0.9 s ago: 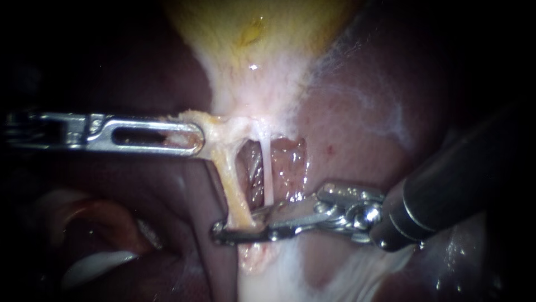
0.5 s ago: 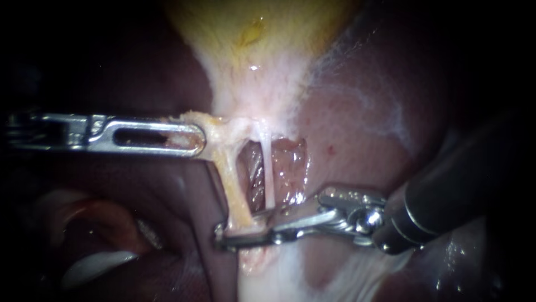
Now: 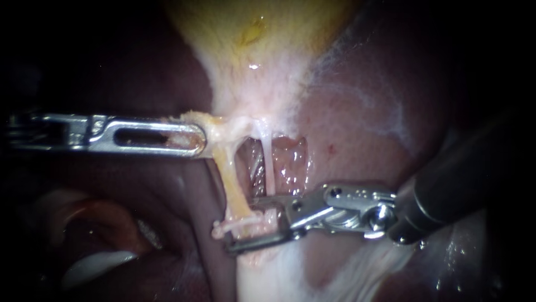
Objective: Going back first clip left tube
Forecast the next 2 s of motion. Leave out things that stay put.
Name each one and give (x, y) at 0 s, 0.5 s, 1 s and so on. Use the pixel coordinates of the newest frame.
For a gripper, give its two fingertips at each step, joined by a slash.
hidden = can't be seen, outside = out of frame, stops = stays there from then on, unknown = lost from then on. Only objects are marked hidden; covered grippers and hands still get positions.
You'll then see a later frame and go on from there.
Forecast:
yellowish tube (cystic duct): (231, 185) (230, 185) (231, 185) (240, 186) (251, 189)
left gripper: (206, 142)/(204, 136) (205, 142)/(204, 136) (207, 142)/(205, 136) (221, 148)/(220, 142) (242, 156)/(240, 150)
right gripper: (240, 204)/(228, 248) (287, 165)/(280, 217) (309, 157)/(309, 211) (322, 149)/(325, 205) (322, 145)/(325, 200)

